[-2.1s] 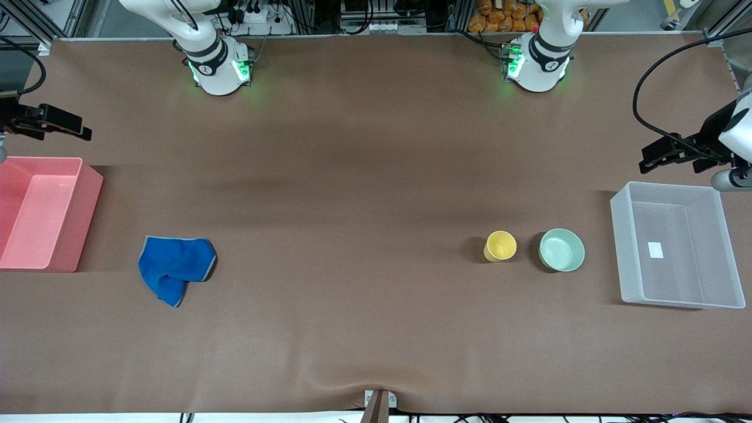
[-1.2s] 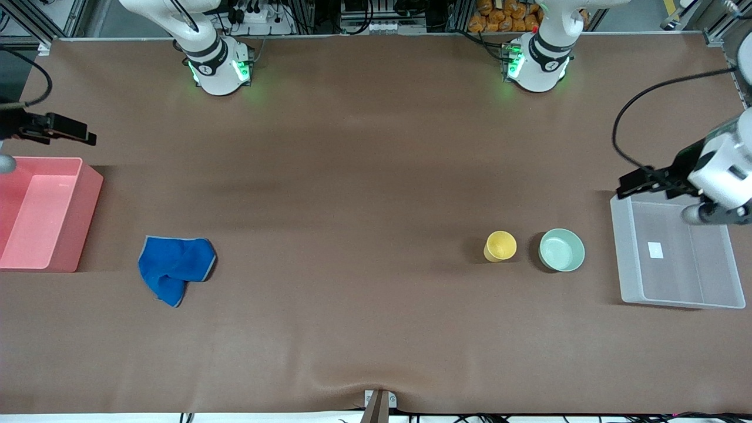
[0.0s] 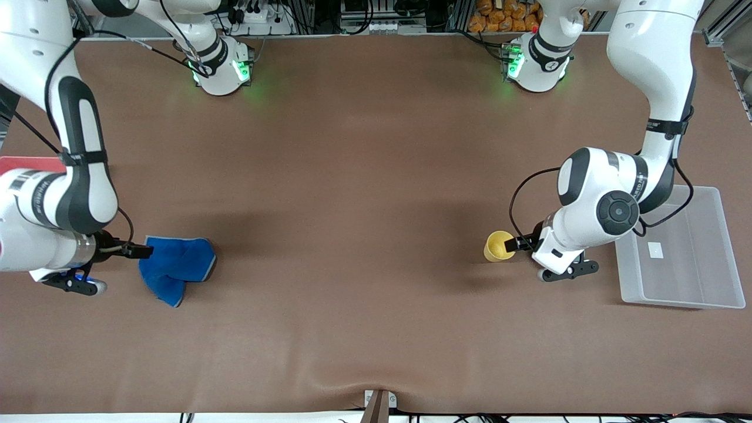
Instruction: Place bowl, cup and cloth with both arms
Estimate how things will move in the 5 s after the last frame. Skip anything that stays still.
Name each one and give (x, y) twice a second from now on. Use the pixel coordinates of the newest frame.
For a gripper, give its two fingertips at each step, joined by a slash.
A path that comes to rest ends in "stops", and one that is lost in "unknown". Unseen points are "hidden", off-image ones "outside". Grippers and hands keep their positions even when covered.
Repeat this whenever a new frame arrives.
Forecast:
blue cloth: (175, 267) (175, 267) (175, 267) (175, 266) (176, 265) (168, 258) (145, 242) (122, 226) (100, 202) (62, 188) (22, 172)
yellow cup: (501, 247) (501, 247) (501, 247) (516, 250) (582, 250) (629, 252) (642, 259) (656, 266) (660, 272) (661, 279) (661, 280)
robot's left gripper: (510, 248)/(543, 241) (510, 246)/(532, 240) (507, 246)/(519, 243) (515, 250)/(515, 249) (583, 250)/(584, 249) (671, 242)/(672, 242) (695, 252)/(696, 252) (679, 265)/(680, 265) (671, 273)/(672, 273) (669, 280)/(672, 280) (666, 279)/(693, 277)
robot's right gripper: (116, 243)/(148, 251) (134, 254)/(160, 272) (147, 262)/(168, 282) (155, 269)/(168, 282) (163, 275)/(164, 276) (154, 267)/(154, 268) (131, 251)/(131, 251) (103, 224)/(103, 225) (77, 195)/(78, 195) (33, 178)/(34, 178) outside

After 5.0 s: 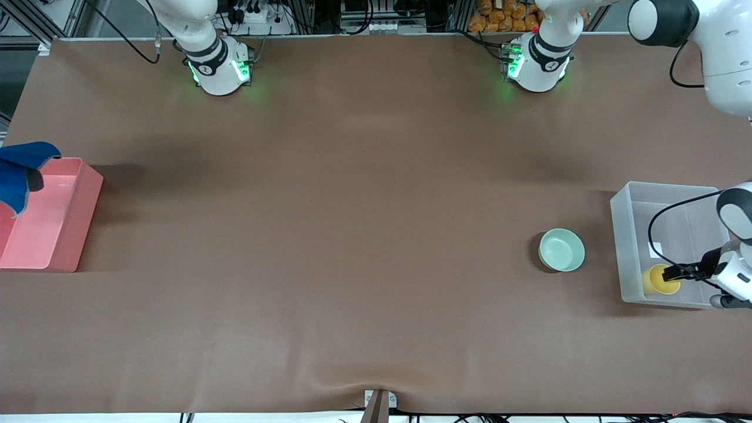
blue cloth: (20, 172) (10, 191) (7, 209) (13, 221) (17, 234) (25, 241) (35, 242) stops
mint green bowl: (562, 250) (562, 250) (562, 250) (562, 250) (562, 250) (563, 252) (574, 258) (635, 240) (682, 219) (669, 227) (660, 231)
robot's left gripper: (666, 278)/(694, 276) (665, 272)/(698, 268) (604, 273)/(633, 267) (570, 263)/(596, 258) (566, 254)/(588, 249) (574, 253)/(579, 252) (586, 257)/(587, 257) (659, 236)/(660, 236) (706, 219)/(706, 219) (689, 227)/(690, 227) (676, 232)/(681, 232)
robot's right gripper: outside outside outside outside outside (7, 237)/(7, 237) (19, 242)/(20, 242) (29, 242)/(30, 242) (14, 245)/(41, 239) outside/(30, 220) (16, 205)/(53, 203)

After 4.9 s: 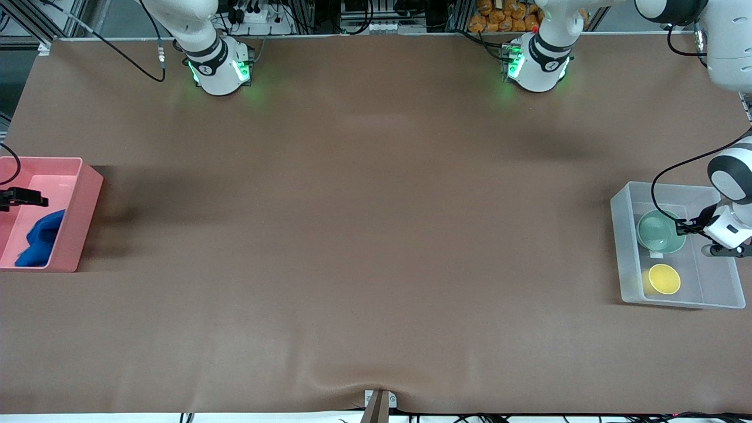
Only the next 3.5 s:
robot's left gripper: (678, 232)/(679, 232) (666, 235)/(690, 237) (677, 244)/(715, 247) (676, 242)/(715, 242) (656, 232)/(697, 229) (658, 202)/(701, 199) (648, 184)/(690, 180) (658, 184)/(703, 181)
robot's right gripper: (6, 210)/(43, 205) (42, 192)/(80, 194) (33, 163)/(76, 167) (23, 135)/(65, 141) stops

